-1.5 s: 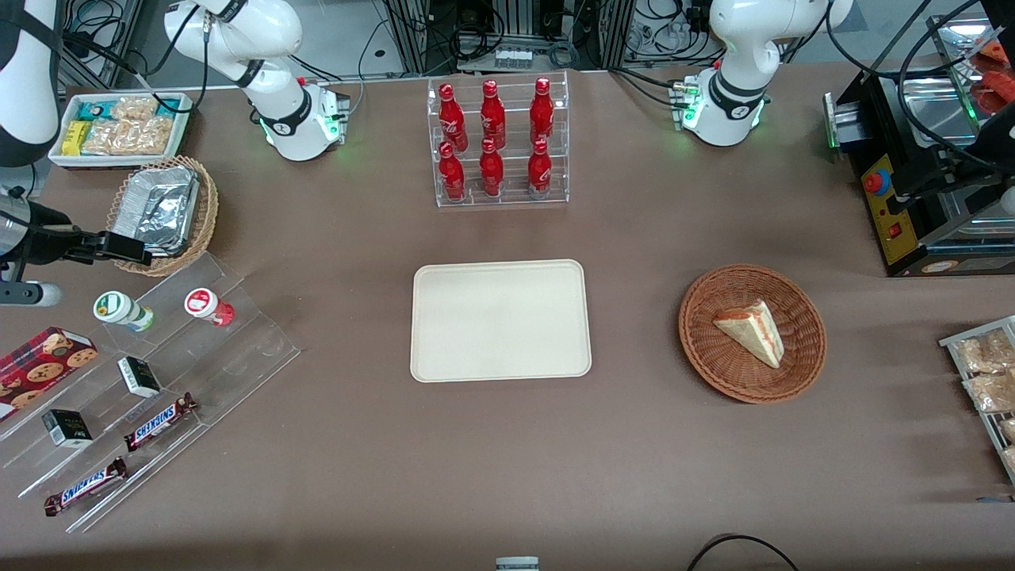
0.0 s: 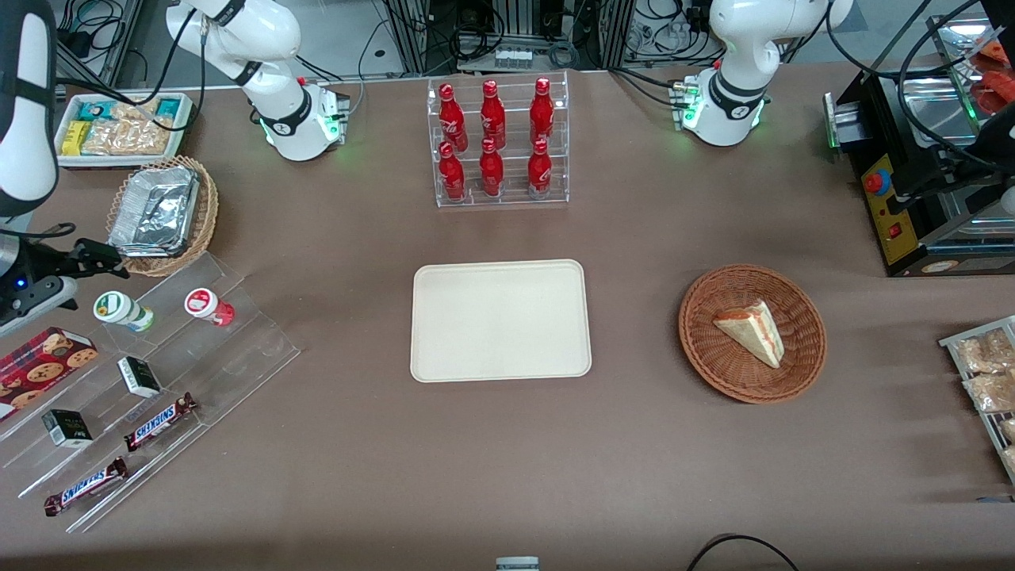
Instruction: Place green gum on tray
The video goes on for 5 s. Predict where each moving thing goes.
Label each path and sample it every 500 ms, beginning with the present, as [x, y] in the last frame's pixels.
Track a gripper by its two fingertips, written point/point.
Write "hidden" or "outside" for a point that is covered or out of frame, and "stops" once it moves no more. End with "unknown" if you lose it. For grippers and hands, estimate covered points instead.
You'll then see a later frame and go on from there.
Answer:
green and white gum bottle: [122, 311] [122, 311] [122, 311] [122, 311] [144, 315] [227, 317] [298, 316] hidden hidden hidden hidden
gripper: [77, 305]/[124, 276] [73, 320]/[117, 287] [93, 322]/[134, 291] [106, 318]/[131, 299] [112, 321]/[140, 303] [201, 320]/[230, 306] [329, 312]/[359, 307] [427, 313]/[455, 316] [479, 318]/[505, 322] [483, 317]/[508, 321] [474, 316]/[515, 322]

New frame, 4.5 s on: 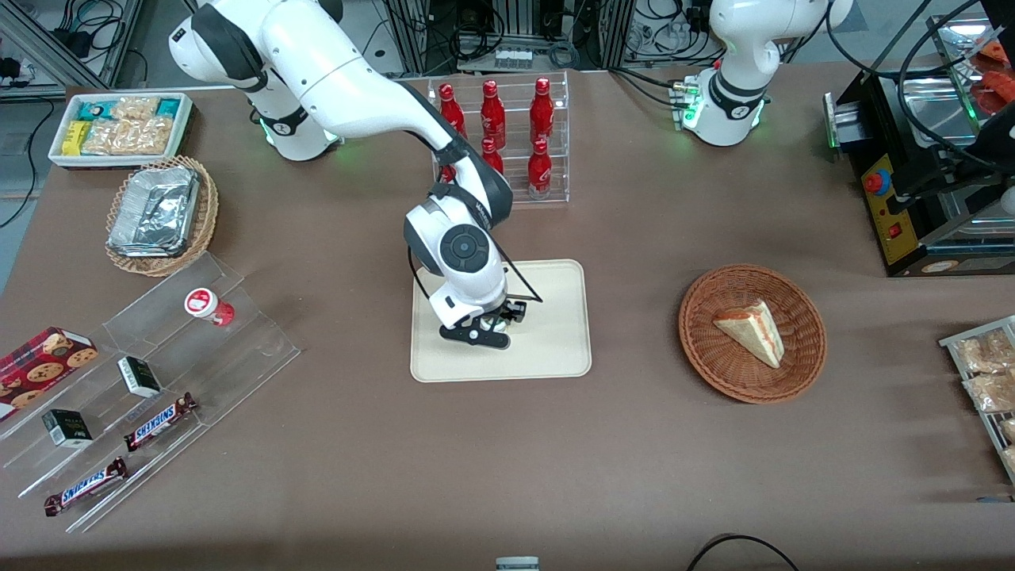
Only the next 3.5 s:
gripper: [483, 317]/[508, 321] [474, 316]/[515, 322] [471, 316]/[513, 319] [419, 299]/[467, 294] [355, 293]/[407, 281] [251, 300]/[302, 291] [164, 285]/[215, 282] [114, 259]/[169, 258]

